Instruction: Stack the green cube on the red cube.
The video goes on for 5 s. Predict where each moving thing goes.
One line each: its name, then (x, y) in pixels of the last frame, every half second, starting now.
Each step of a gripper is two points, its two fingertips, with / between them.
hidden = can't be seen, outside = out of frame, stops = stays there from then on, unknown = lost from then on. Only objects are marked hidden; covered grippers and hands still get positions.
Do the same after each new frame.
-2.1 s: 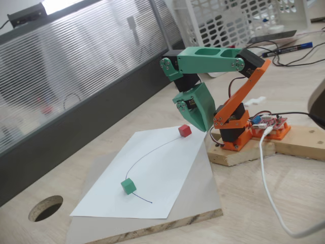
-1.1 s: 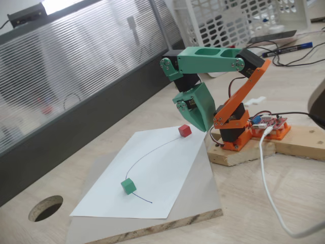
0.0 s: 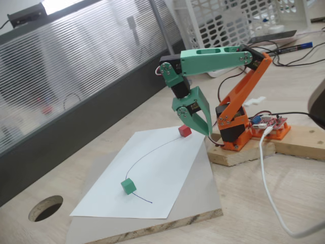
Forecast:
green robot gripper: (209, 136)/(211, 135) (183, 142)/(186, 140) (145, 161)/(148, 160) (120, 175)/(122, 174) (118, 179)/(121, 178) (123, 188)/(126, 187) (121, 188)/(126, 187) (119, 190)/(127, 186) (118, 190)/(139, 181) stops

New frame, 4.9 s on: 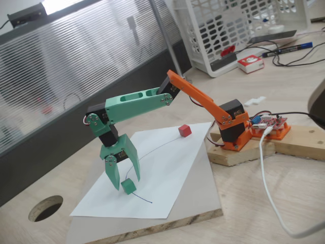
green cube: (128, 186) (128, 186) (128, 186) (129, 186) (132, 184) (131, 182) (129, 181) (127, 177) (126, 175) (127, 174) (124, 169)
green robot gripper: (119, 191)/(139, 181) (116, 195)/(137, 186) (120, 198)/(141, 189) (120, 198)/(140, 189) (127, 196)/(142, 189) (128, 192)/(139, 187) (126, 191)/(137, 187) (123, 187)/(134, 182) (122, 185)/(134, 181) (123, 184)/(134, 179) (119, 179)/(130, 175)

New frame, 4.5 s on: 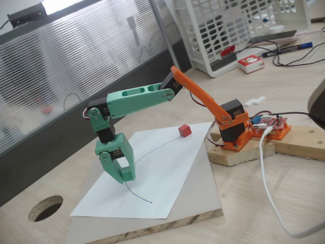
green cube: (127, 174) (124, 169) (120, 164) (123, 158) (132, 155) (142, 152) (145, 144) (151, 139) (156, 137) (161, 133) (164, 129)
green robot gripper: (123, 184)/(134, 179) (119, 179)/(130, 175) (114, 173)/(125, 170) (117, 165)/(128, 163) (125, 163)/(136, 161) (136, 160)/(146, 159) (139, 152)/(149, 150) (143, 146)/(153, 145) (149, 144)/(158, 143) (153, 139)/(163, 138) (155, 135)/(165, 135)

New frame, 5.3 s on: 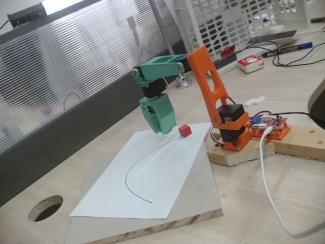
green cube: (165, 128) (167, 126) (171, 121) (174, 120) (176, 119) (177, 118) (179, 118) (181, 117) (182, 116) (182, 116) (179, 118)
green robot gripper: (156, 134)/(167, 134) (158, 131)/(168, 131) (162, 127)/(172, 127) (165, 125)/(175, 125) (167, 123)/(177, 124) (168, 122)/(178, 123) (171, 122)/(180, 123) (172, 121)/(182, 122) (173, 120)/(183, 121) (173, 120)/(183, 121) (170, 122)/(180, 123)

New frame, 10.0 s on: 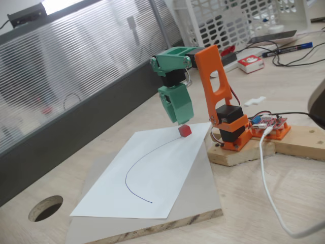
green robot gripper: (173, 123)/(183, 124) (175, 125)/(184, 126) (175, 126)/(185, 127) (176, 127)/(185, 128) (176, 127)/(185, 128) (176, 127)/(185, 128) (176, 127)/(185, 128) (176, 127)/(185, 128) (175, 127)/(184, 128) (172, 129)/(182, 129) (172, 130)/(181, 130)

